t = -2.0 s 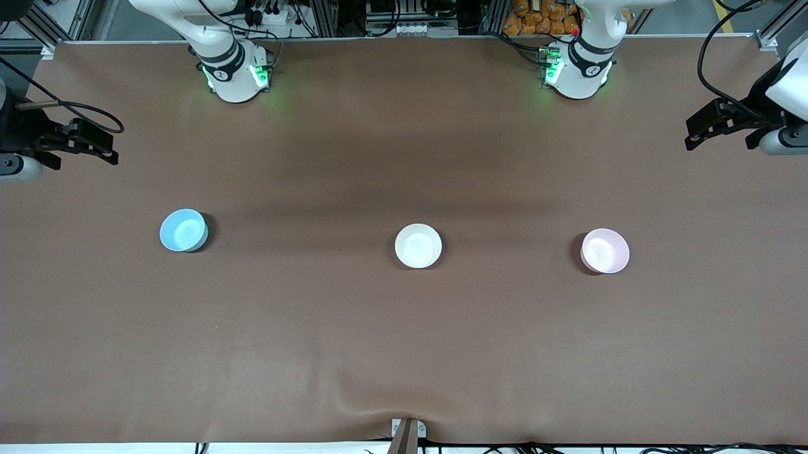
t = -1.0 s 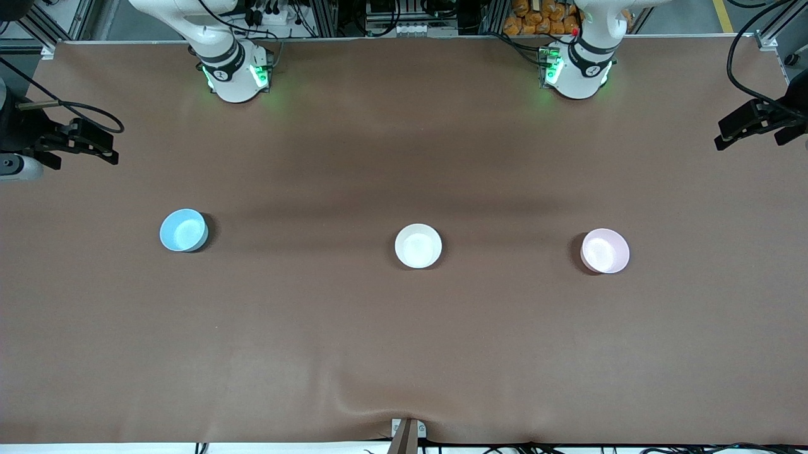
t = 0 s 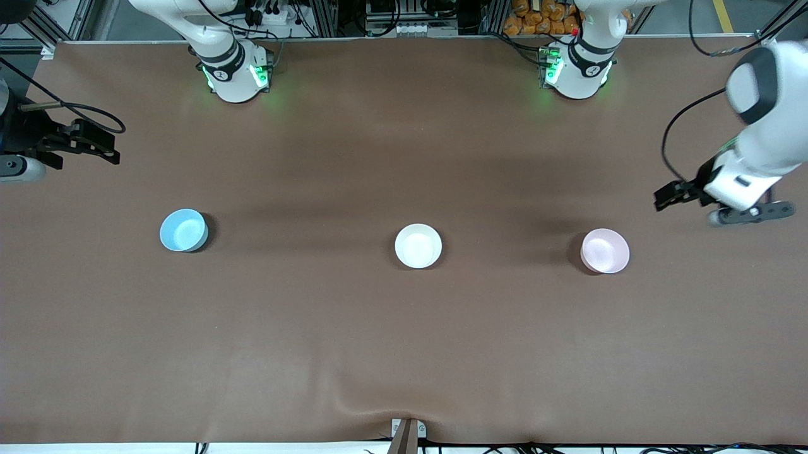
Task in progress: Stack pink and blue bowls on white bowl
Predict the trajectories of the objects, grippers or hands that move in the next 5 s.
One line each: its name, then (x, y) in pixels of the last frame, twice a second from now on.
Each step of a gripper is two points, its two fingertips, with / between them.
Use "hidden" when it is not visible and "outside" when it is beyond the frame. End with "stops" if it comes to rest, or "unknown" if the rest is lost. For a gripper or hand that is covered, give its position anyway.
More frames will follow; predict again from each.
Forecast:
pink bowl: (605, 251) (605, 251) (598, 250) (581, 248) (565, 246) (535, 243) (487, 238) (439, 234) (418, 236) (418, 241) (418, 243)
robot's left gripper: (660, 207)/(701, 202) (624, 231)/(659, 226) (613, 247)/(637, 244) (624, 250)/(627, 250) (600, 252)/(601, 252) (542, 234)/(543, 234) (465, 213)/(466, 213) (442, 224)/(443, 224) (438, 231)/(439, 231) (437, 235)/(438, 235) (430, 247)/(453, 243)

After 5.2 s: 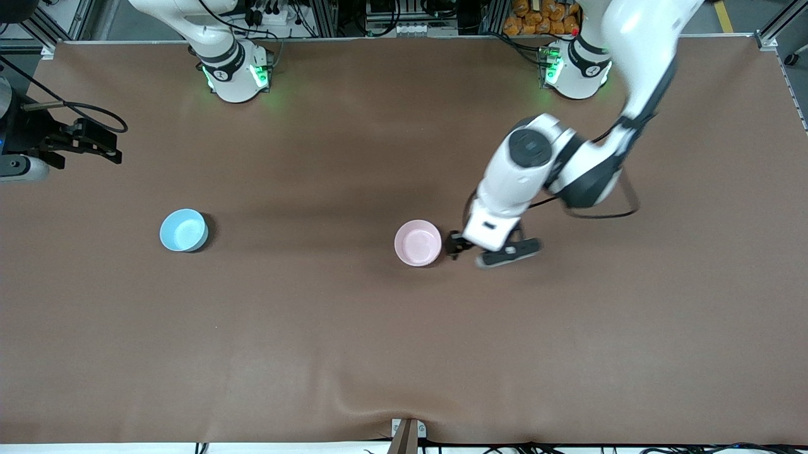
blue bowl: (183, 231) (183, 231) (183, 231) (183, 231) (183, 231) (183, 231) (183, 231) (190, 233) (229, 238) (299, 243) (362, 244)
robot's left gripper: (454, 256)/(488, 247) (529, 236)/(567, 218) (601, 202)/(646, 186) (663, 181)/(716, 172) (679, 165)/(731, 159) (697, 162)/(748, 156) (695, 158)/(746, 152) (703, 159)/(755, 152) (714, 155)/(768, 149) (704, 152)/(758, 147) (698, 152)/(753, 148)
robot's right gripper: (66, 163)/(119, 158) (68, 184)/(119, 180) (86, 208)/(132, 207) (122, 221)/(160, 222) (123, 224)/(154, 224) (138, 229)/(159, 228) (153, 232)/(166, 231) (161, 232)/(162, 232) (189, 237)/(189, 237) (265, 240)/(266, 240) (347, 232)/(347, 232)

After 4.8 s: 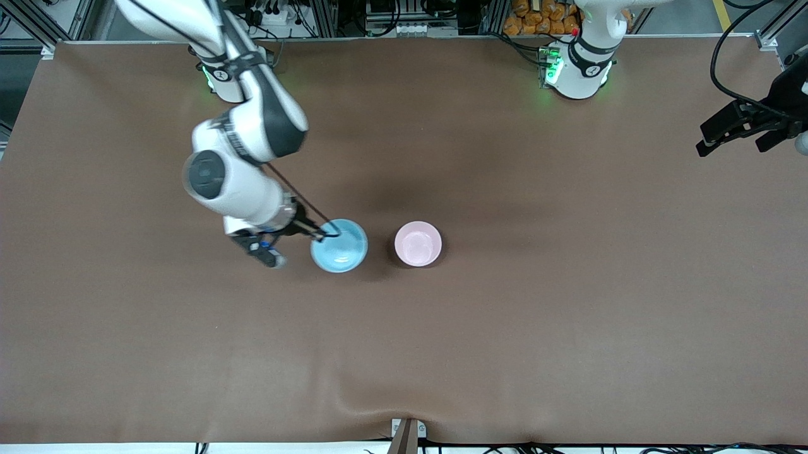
blue bowl: (338, 246) (394, 240) (416, 241) stops
robot's left gripper: (702, 152)/(756, 147) (691, 168)/(743, 164) (683, 184)/(733, 180) (685, 175)/(736, 171) (682, 170)/(734, 166) (676, 166)/(728, 163) (683, 147)/(737, 143) (685, 145)/(739, 141) (684, 144)/(738, 140) (685, 139)/(739, 135) (683, 124)/(738, 120)
robot's right gripper: (318, 233)/(319, 234) (376, 227)/(377, 228) (402, 225)/(403, 225) (399, 229)/(399, 229) (400, 230)/(401, 231) (376, 243)/(393, 261) (316, 246)/(340, 275) (246, 233)/(274, 262) (151, 210)/(197, 227) (89, 177)/(139, 189) (67, 150)/(117, 157)

